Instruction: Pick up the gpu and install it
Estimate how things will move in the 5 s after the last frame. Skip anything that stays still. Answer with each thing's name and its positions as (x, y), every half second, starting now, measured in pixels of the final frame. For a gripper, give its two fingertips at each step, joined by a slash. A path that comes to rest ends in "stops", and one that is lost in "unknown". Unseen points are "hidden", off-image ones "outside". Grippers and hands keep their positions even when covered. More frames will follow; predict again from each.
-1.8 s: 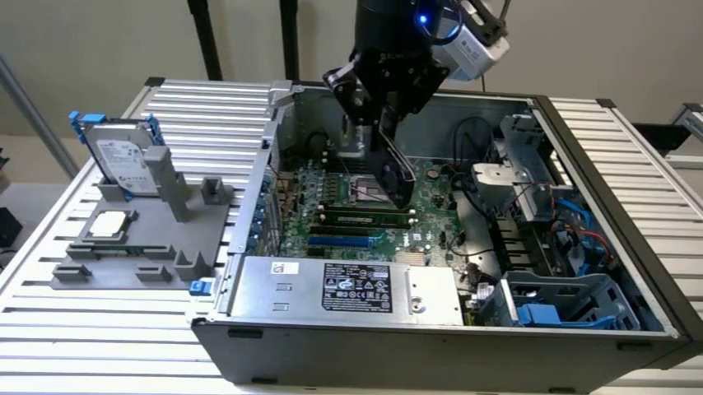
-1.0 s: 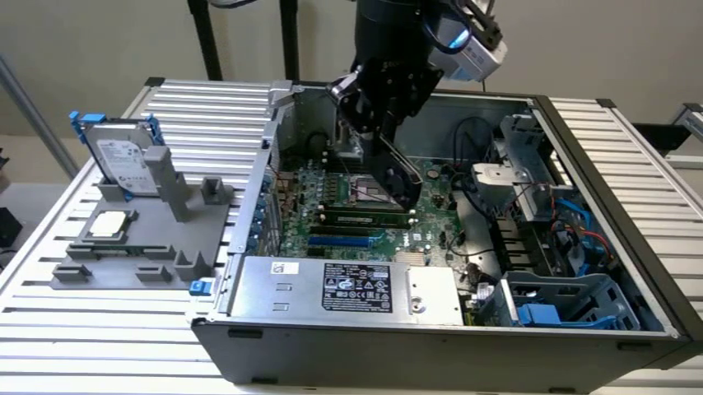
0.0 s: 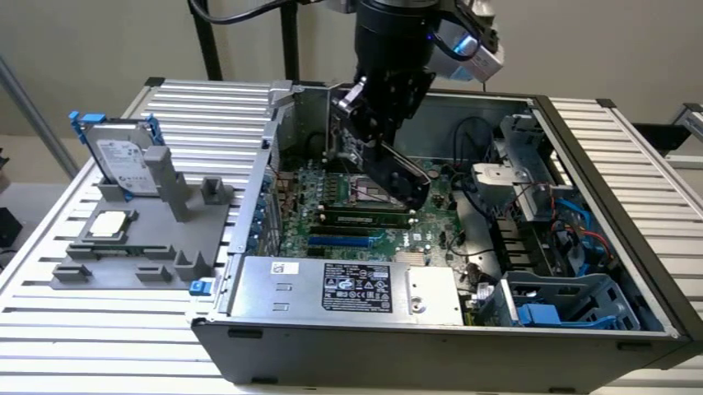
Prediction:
black graphics card: (381, 165) (380, 166) (378, 168) (377, 169) (376, 171) (375, 173) (374, 176) (373, 178) (372, 184) (370, 190) (367, 196)
gripper: (378, 156)/(378, 156) (378, 158)/(378, 158) (378, 161)/(378, 161) (377, 164)/(377, 164) (377, 166)/(377, 166) (376, 169)/(376, 169) (376, 172)/(376, 172) (375, 176)/(375, 176) (374, 180)/(374, 180) (373, 187)/(373, 187) (367, 195)/(367, 195)

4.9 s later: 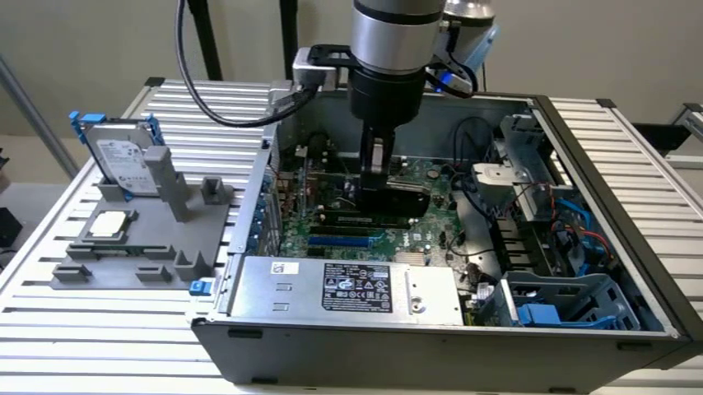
black graphics card: (369, 194) (361, 201) (353, 207) (347, 210) (342, 212) (339, 215) (337, 217) (336, 219) stops
gripper: (369, 194)/(369, 194) (359, 200)/(359, 200) (352, 206)/(352, 206) (347, 208)/(347, 208) (343, 210)/(343, 210) (341, 213)/(341, 213) (338, 216)/(338, 216) (338, 218)/(338, 218) (337, 220)/(337, 220) stops

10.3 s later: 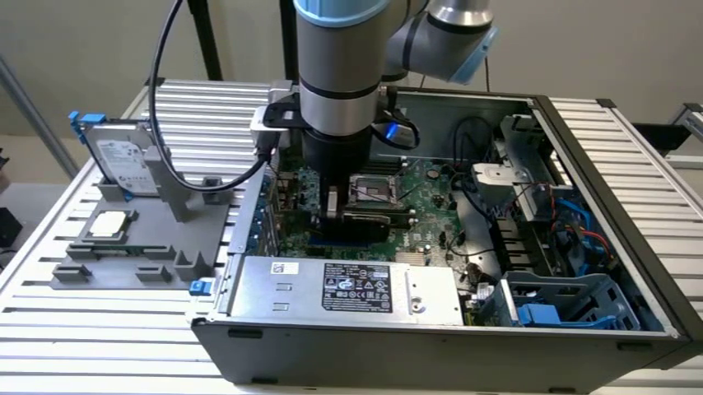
gripper: (334, 226)/(334, 226) (334, 227)/(334, 227) (334, 227)/(334, 227) (334, 227)/(334, 227) (333, 228)/(333, 228) (333, 228)/(333, 228) (333, 229)/(333, 229) (335, 198)/(331, 248) (335, 189)/(331, 238) (334, 207)/(334, 207) (334, 202)/(334, 202)

